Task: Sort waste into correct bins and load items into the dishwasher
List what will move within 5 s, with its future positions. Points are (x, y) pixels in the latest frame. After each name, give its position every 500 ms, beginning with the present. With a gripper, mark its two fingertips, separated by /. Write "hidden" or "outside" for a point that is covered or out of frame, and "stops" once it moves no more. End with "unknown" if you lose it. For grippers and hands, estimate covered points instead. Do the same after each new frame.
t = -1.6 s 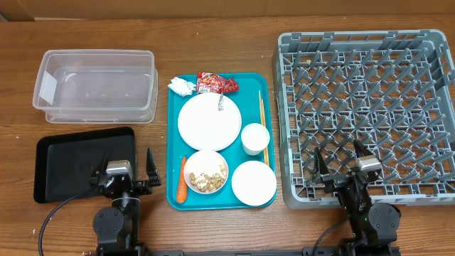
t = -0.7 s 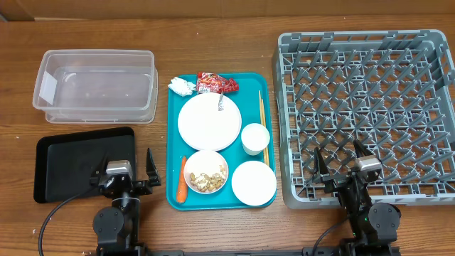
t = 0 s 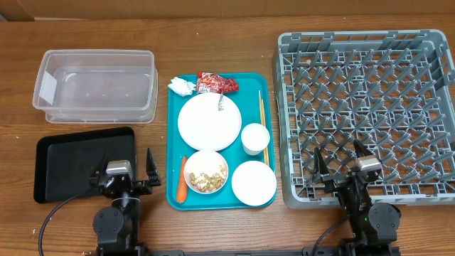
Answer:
robot's left gripper: (109, 153)/(148, 149) (109, 153)/(148, 149) (109, 153)/(148, 149) (109, 153)/(148, 149) (109, 153)/(148, 149) (111, 153)/(149, 149) (131, 150)/(162, 149) (123, 142)/(162, 147) (118, 104)/(159, 98) (146, 106)/(181, 97) (210, 116)/(238, 121)
robot's right gripper: (316, 152)/(353, 143) (316, 152)/(353, 143) (316, 152)/(353, 143) (316, 152)/(353, 143) (316, 152)/(353, 143) (316, 152)/(353, 143) (307, 157)/(342, 142) (321, 168)/(359, 144) (327, 135)/(364, 133) (310, 119)/(344, 125) (331, 108)/(365, 122)

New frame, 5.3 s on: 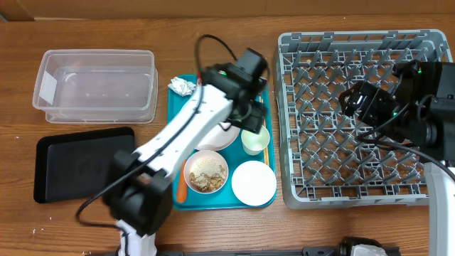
white cup: (255, 139) (263, 140) (249, 114) (255, 88) (267, 77) (270, 72) (271, 72) (277, 73) (370, 100) (407, 147) (400, 162)
wooden chopstick: (264, 135) (270, 135) (257, 135) (252, 135) stops
robot's left gripper: (239, 120)/(261, 127) (252, 134)/(253, 134) (239, 106)/(239, 106) (255, 86)/(255, 86) (265, 71)/(265, 71) (268, 71)/(268, 71) (272, 73)/(272, 73) (271, 70)/(271, 73) (221, 45)/(223, 37) (216, 67)/(230, 58) (213, 72)/(230, 66)
robot's right gripper: (340, 107)/(374, 120) (340, 108)/(374, 122) (339, 113)/(373, 127) (317, 103)/(339, 105) (278, 121)/(289, 107) (273, 115)/(283, 98) (272, 107)/(285, 87) (276, 106)/(286, 90) (367, 116)/(387, 127) (407, 149)/(424, 169) (402, 151)/(423, 176)

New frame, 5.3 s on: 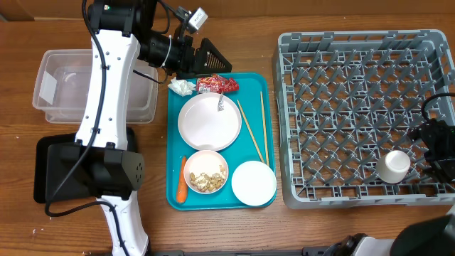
empty white bowl: (254, 183) (254, 183) (254, 183) (254, 183) (254, 183) (254, 183) (253, 176) (251, 164) (258, 127) (278, 122) (290, 124)
robot's left gripper: (214, 73)/(231, 67) (183, 78)/(218, 86) (192, 136)/(228, 146) (227, 155)/(251, 168) (235, 160)/(247, 167) (240, 164)/(247, 168) (242, 169)/(242, 169) (230, 154)/(230, 154) (240, 113)/(240, 113) (262, 116)/(263, 116) (262, 111)/(262, 111)
robot's right gripper: (403, 145)/(424, 171) (378, 118)/(404, 131) (366, 120)/(390, 133) (367, 119)/(391, 132) (366, 120)/(390, 132) (366, 120)/(391, 132) (366, 120)/(390, 133) (365, 121)/(390, 134) (315, 139)/(335, 139) (297, 132)/(315, 135) (310, 131)/(320, 134)

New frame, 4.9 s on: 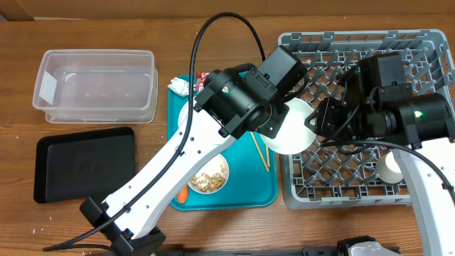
empty white bowl: (288, 126) (296, 116) (363, 91) (400, 75) (394, 72) (389, 70) (373, 70) hidden hidden hidden (353, 95)
robot's left gripper: (263, 114)/(263, 114) (268, 104)/(270, 105) (214, 84)/(260, 96) (165, 68)/(220, 76) (163, 68)/(219, 78) (164, 67)/(219, 79) (165, 69)/(220, 81) (165, 69)/(220, 81) (157, 65)/(212, 77) (119, 66)/(180, 73) (126, 67)/(186, 77)
robot's right gripper: (309, 131)/(319, 134) (315, 132)/(316, 132) (388, 114)/(388, 114) outside (402, 70)/(402, 70) (404, 69)/(404, 69) (370, 75)/(388, 71) (360, 86)/(386, 78) (325, 75)/(366, 69) (238, 106)/(268, 99) (239, 132)/(257, 136)

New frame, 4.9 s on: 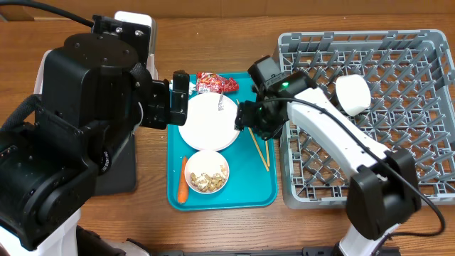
pale pink plate: (209, 122) (209, 122) (209, 122) (206, 132) (254, 102) (314, 64) (392, 38) (423, 51) (419, 71) (408, 87) (403, 94)
bowl of rice and peanuts: (206, 171) (206, 171) (206, 171) (208, 182) stops
small foil scrap: (220, 102) (220, 102) (220, 102) (210, 96) (210, 98) stops
robot's right gripper: (237, 131)/(259, 135) (226, 143)/(241, 147) (224, 139)/(233, 142) (237, 142)/(238, 142) (252, 133)/(252, 133) (318, 82)/(318, 82) outside (451, 62)/(451, 62) (432, 80)/(432, 80) (383, 73)/(410, 69) (329, 73)/(361, 70)

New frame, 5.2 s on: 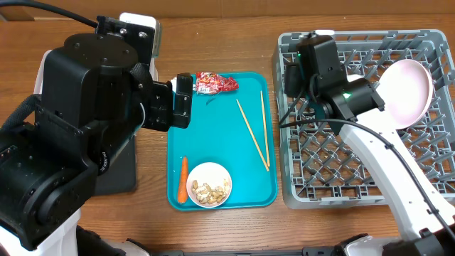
wooden chopstick: (252, 135) (252, 135) (252, 135) (252, 135) (252, 135) (255, 141) (221, 144) (202, 148) hidden hidden hidden
robot's left gripper: (129, 68)/(189, 78) (129, 68)/(189, 78) (144, 72)/(201, 85) stops
robot's right gripper: (286, 78)/(312, 77) (248, 92)/(274, 89) (257, 130)/(274, 128) (238, 145)/(254, 139) (240, 137)/(254, 133) (252, 146)/(253, 146) (260, 107)/(260, 107) (253, 112)/(264, 110) (204, 157)/(217, 147) (195, 157)/(207, 146) (213, 143)/(213, 142)

